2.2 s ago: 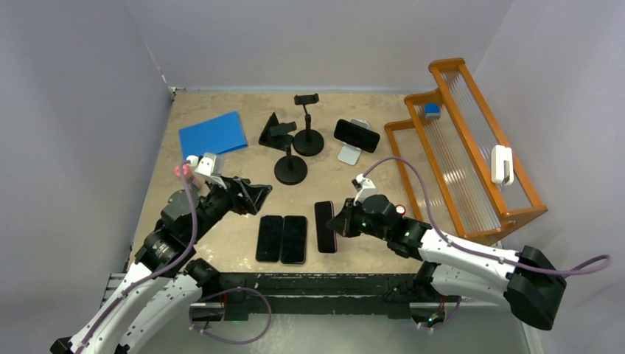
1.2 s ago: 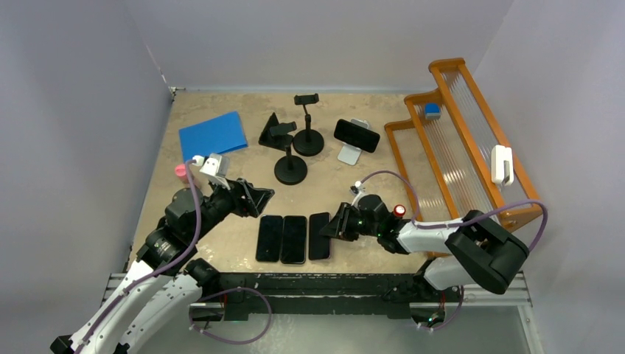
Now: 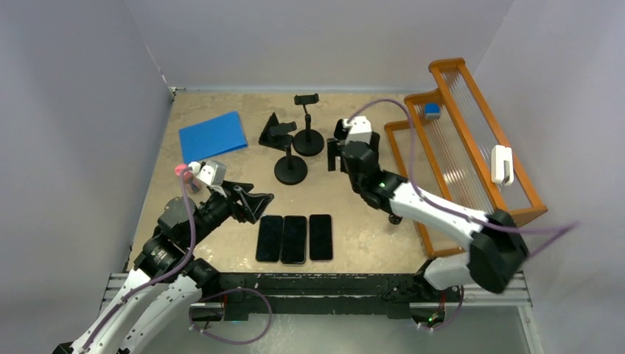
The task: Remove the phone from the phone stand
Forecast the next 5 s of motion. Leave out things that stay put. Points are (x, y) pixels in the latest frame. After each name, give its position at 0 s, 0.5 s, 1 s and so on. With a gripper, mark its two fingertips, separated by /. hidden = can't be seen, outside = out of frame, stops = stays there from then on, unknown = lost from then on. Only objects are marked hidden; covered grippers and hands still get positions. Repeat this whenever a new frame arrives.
black phone: (356, 135) (356, 135) (356, 135) (356, 135) (354, 135) (354, 135) (359, 135) (357, 137) (345, 162) (347, 184) (339, 187)
robot's left gripper: (255, 184)/(272, 193) (259, 185)/(275, 195) (264, 185)/(278, 196) (265, 187)/(279, 198) (265, 187)/(279, 199) (266, 187)/(280, 199) (266, 186)/(280, 199) (265, 186)/(279, 198) (278, 192)/(288, 202) (292, 191)/(296, 200) (317, 179)/(319, 190)
robot's right gripper: (334, 151)/(362, 147) (361, 117)/(390, 117) (357, 124)/(383, 121) (356, 134)/(377, 129) (359, 135)/(372, 132) (361, 140)/(364, 139) (365, 142)/(367, 142) (369, 144)/(371, 143) (354, 178)/(355, 177) (359, 197)/(359, 196) (346, 202)/(346, 202)

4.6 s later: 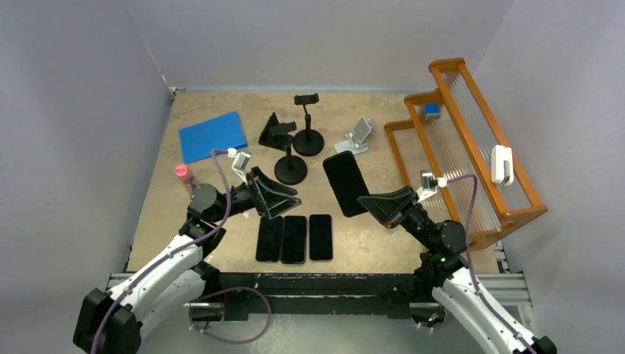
black phone: (347, 184) (337, 189) (329, 192) (325, 200) (322, 213) (321, 213) (325, 209) (336, 213) (345, 216) (348, 221) (346, 227)
robot's left gripper: (297, 191)/(300, 200) (319, 176)/(322, 187) (322, 178)/(323, 182) (322, 188)/(322, 190) (317, 205)/(317, 207) (320, 203)/(319, 204) (322, 192)/(322, 202) (286, 173)/(300, 185) (283, 182)/(297, 194) stops
robot's right gripper: (358, 196)/(358, 196) (344, 204)/(343, 203) (340, 204)/(340, 203) (334, 205)/(335, 190) (330, 215)/(332, 198) (326, 214)/(326, 209) (328, 210)/(328, 209) (340, 206)/(341, 206) (351, 211)/(352, 211) (350, 219)/(351, 220) (349, 225)/(350, 225)

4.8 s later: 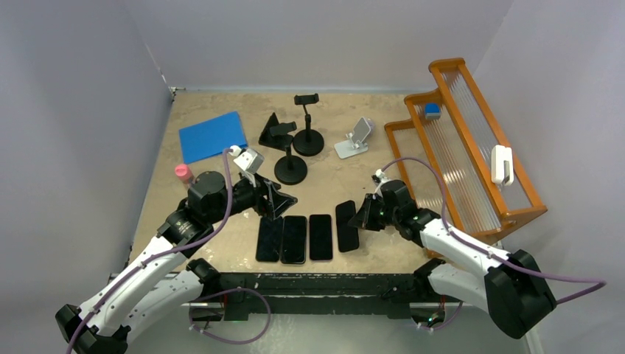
robot's right gripper: (350, 223)/(351, 223) (349, 228)/(350, 228) (348, 229)/(349, 229) (346, 230)/(352, 232) (349, 232)/(356, 235) (352, 229)/(361, 233) (356, 228)/(366, 233) (356, 208)/(367, 213) (346, 140)/(365, 147) (351, 129)/(375, 136) (354, 125)/(372, 130)

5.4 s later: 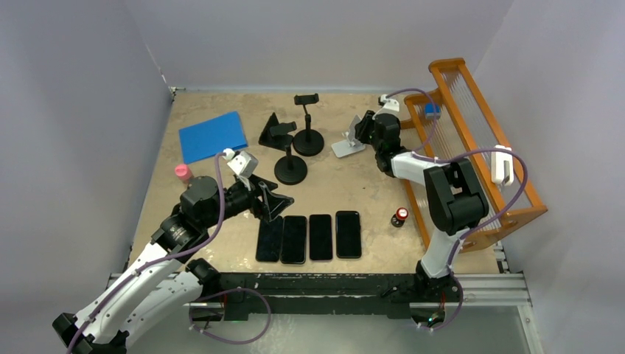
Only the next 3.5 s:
silver folding phone stand: (351, 138) (349, 143) (335, 152) stops
robot's right gripper: (356, 126)/(362, 127) (356, 131)/(359, 131) (340, 139)/(342, 138) (333, 139)/(335, 137) (332, 143)/(338, 138) (338, 148)/(349, 141) (353, 111)/(373, 108) unknown

